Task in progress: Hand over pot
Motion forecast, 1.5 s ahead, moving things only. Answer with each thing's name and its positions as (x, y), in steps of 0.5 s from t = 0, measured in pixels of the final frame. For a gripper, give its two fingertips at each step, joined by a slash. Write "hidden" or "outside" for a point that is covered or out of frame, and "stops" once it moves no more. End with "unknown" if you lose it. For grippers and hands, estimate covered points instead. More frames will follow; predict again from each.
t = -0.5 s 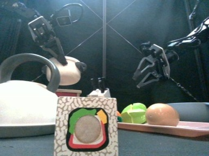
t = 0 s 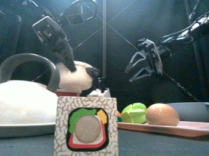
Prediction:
cream pot with gray handles: (74, 76) (94, 77) (108, 81) (110, 84)
left gripper: (75, 71)/(73, 70) (95, 72)/(92, 71) (110, 78)/(107, 77) (111, 81)/(108, 80)
right gripper: (126, 72)/(130, 81) (115, 56)/(118, 68) (116, 71)/(123, 83) (117, 75)/(125, 90)

